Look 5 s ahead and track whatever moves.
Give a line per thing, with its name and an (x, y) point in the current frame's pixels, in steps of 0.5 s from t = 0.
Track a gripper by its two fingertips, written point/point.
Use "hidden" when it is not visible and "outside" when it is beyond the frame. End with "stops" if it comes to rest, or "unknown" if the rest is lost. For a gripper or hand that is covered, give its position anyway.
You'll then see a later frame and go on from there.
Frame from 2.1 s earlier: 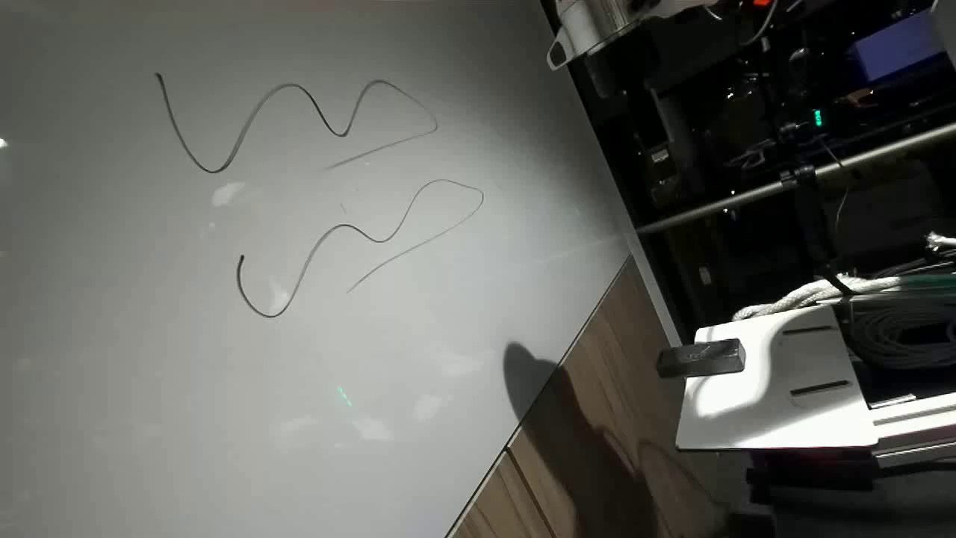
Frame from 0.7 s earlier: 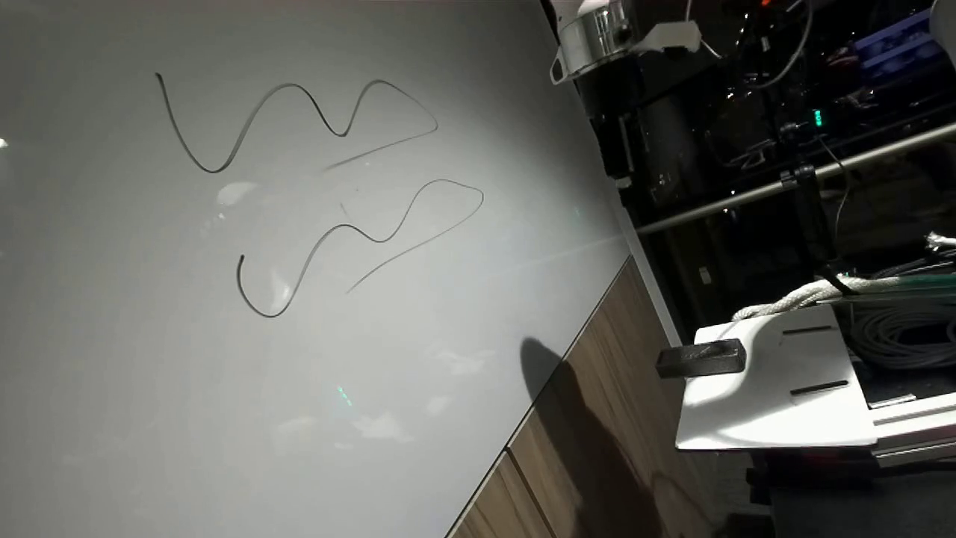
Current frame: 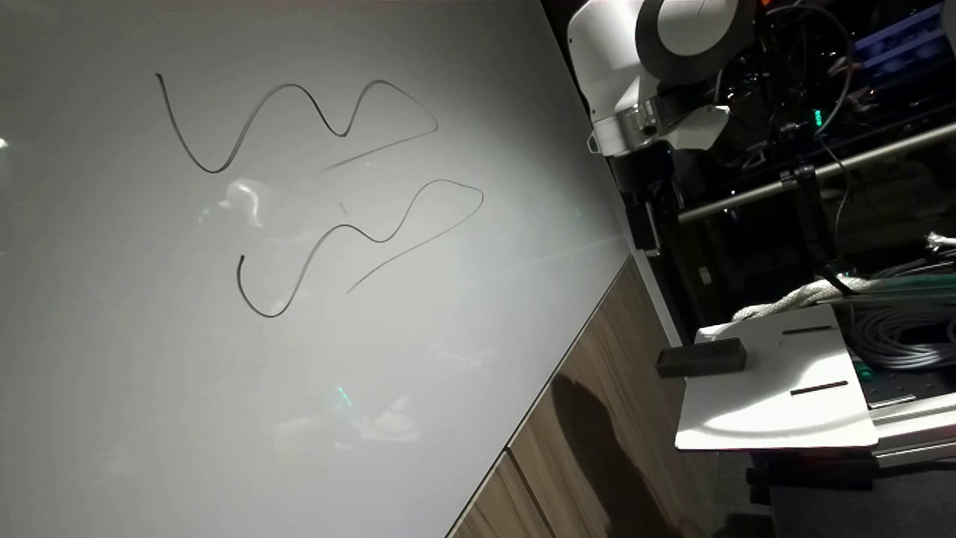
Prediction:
gripper: (675, 241)/(662, 267) (684, 274)/(672, 302) (696, 304)/(687, 334) (699, 316)/(692, 347) (699, 328)/(691, 359) (704, 332)/(696, 363) (706, 337)/(700, 370) (705, 339)/(700, 371) (703, 348)/(702, 368) (694, 351)/(695, 372) (708, 354)/(707, 374)

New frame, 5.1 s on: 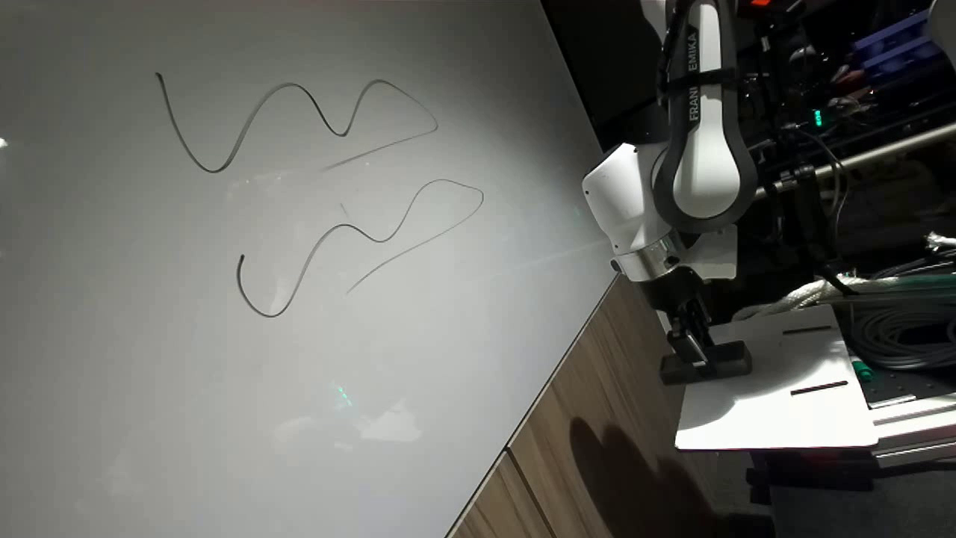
black whiteboard eraser: (705, 363) (706, 361) (706, 361) (706, 361) (705, 362) (635, 337) (554, 309) (407, 220) (267, 148) (187, 130) (191, 119)
gripper: (709, 354)/(709, 374) (708, 347)/(706, 374) (707, 343)/(705, 372) (716, 344)/(716, 371) (719, 349)/(720, 369) (703, 345)/(704, 365) (587, 304)/(586, 325) (425, 217)/(411, 235) (308, 145)/(283, 161) (215, 147)/(178, 164) (222, 140)/(190, 161)

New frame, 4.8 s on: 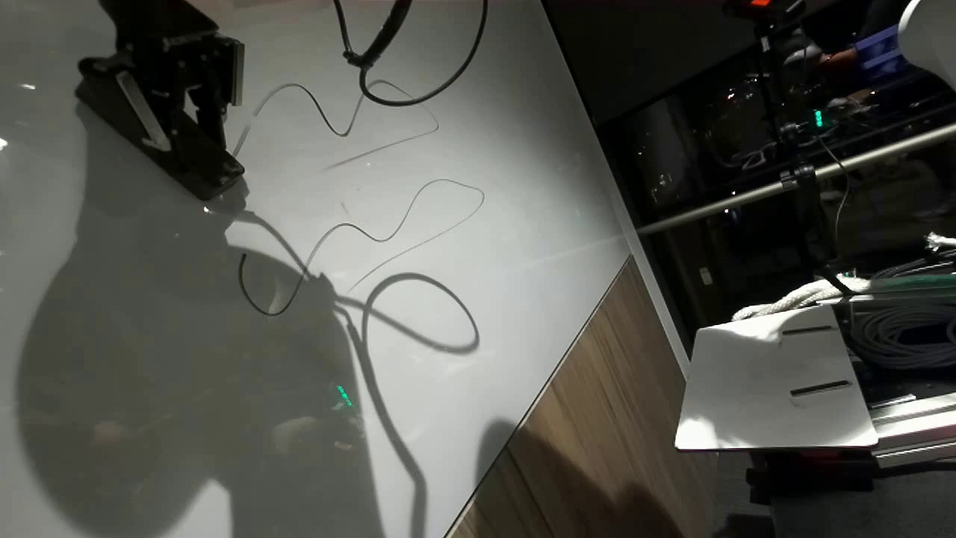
black whiteboard eraser: (160, 130) (237, 103) (363, 88) (453, 105) (444, 100) (403, 103) (315, 118) (289, 155) (331, 214) (405, 224) (472, 177)
gripper: (212, 146)/(176, 166) (272, 115)/(247, 134) (387, 94)/(372, 112) (470, 108)/(458, 124) (464, 105)/(449, 118) (424, 111)/(406, 122) (343, 132)/(319, 144) (320, 167)/(294, 182) (361, 227)/(339, 245) (425, 229)/(410, 248) (496, 178)/(484, 193)

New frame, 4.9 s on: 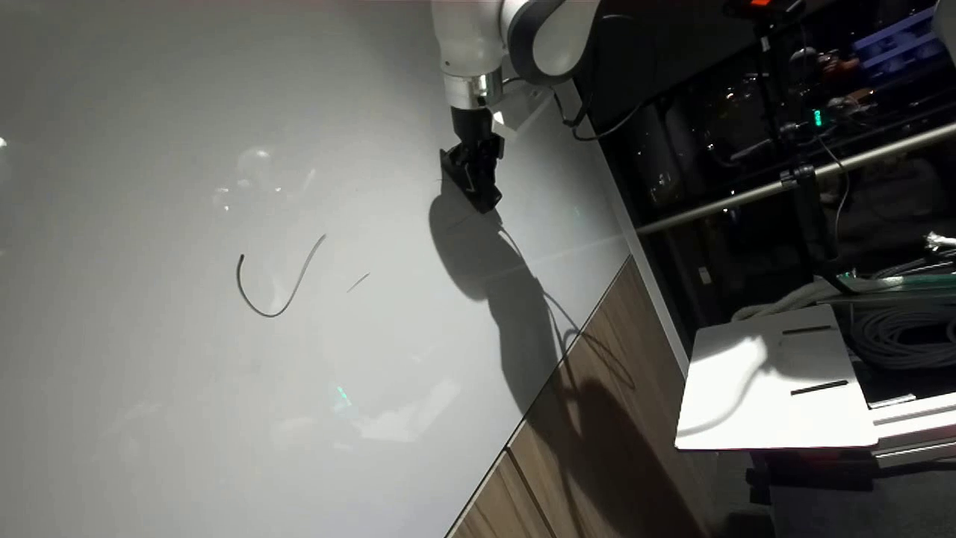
black whiteboard eraser: (471, 179) (483, 166) (495, 152) (506, 139) (499, 155) (470, 183) (461, 193) (427, 213) (419, 217) (463, 192) (500, 163)
gripper: (486, 183)/(473, 199) (541, 160)/(529, 173) (527, 154)/(514, 167) (520, 147)/(507, 158) (512, 164)/(498, 175) (484, 192)/(470, 202) (480, 199)/(467, 209) (443, 224)/(429, 236) (426, 236)/(411, 249) (470, 214)/(458, 226) (514, 169)/(504, 179)

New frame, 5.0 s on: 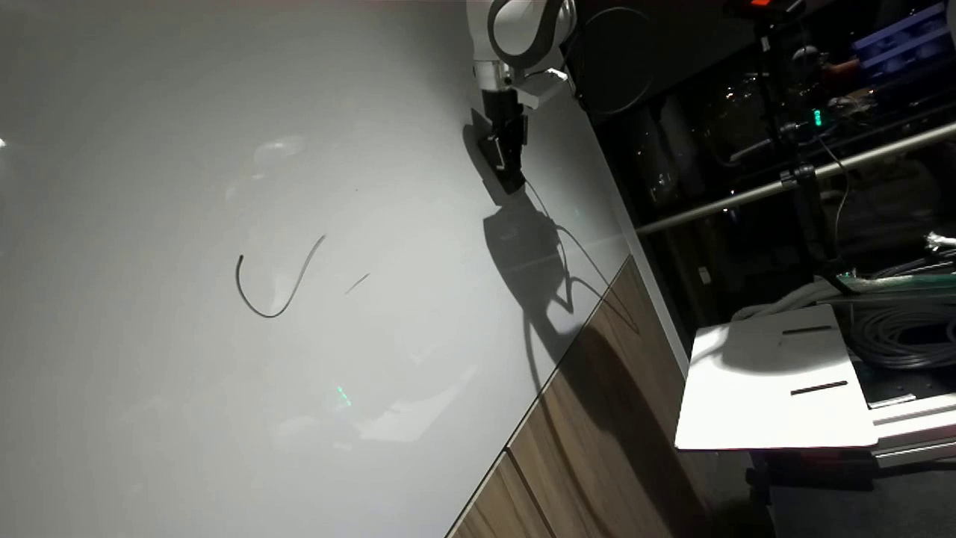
black whiteboard eraser: (500, 163) (497, 183) (470, 244) (429, 260) (375, 264) (283, 306) (243, 310) (279, 258) (363, 184) (457, 224) (424, 206)
gripper: (514, 169)/(504, 179) (512, 187)/(502, 198) (485, 256)/(474, 269) (456, 278)/(444, 295) (403, 261)/(389, 279) (328, 313)/(307, 337) (271, 326)/(245, 357) (321, 259)/(304, 283) (392, 193)/(379, 212) (478, 222)/(466, 238) (469, 230)/(454, 247)

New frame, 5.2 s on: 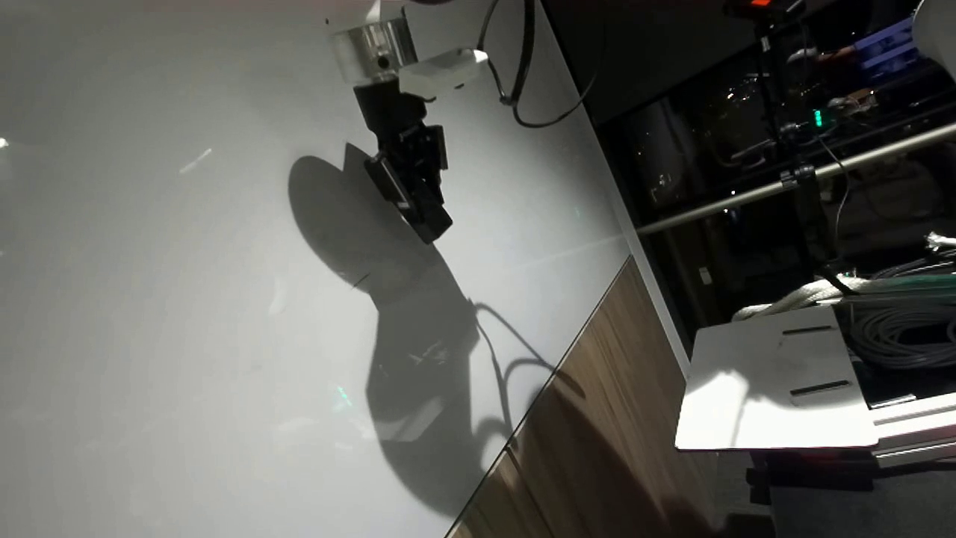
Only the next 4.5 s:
black whiteboard eraser: (408, 197) (362, 200) (336, 250) (312, 304) (314, 279) (318, 248) (319, 221) (317, 214) (335, 238) (356, 263)
gripper: (437, 205)/(419, 222) (390, 203)/(370, 219) (381, 250)/(360, 271) (356, 301)/(332, 327) (413, 316)/(400, 342) (372, 248)/(358, 270) (348, 222)/(332, 242) (344, 215)/(326, 236) (363, 241)/(345, 264) (388, 263)/(371, 287)

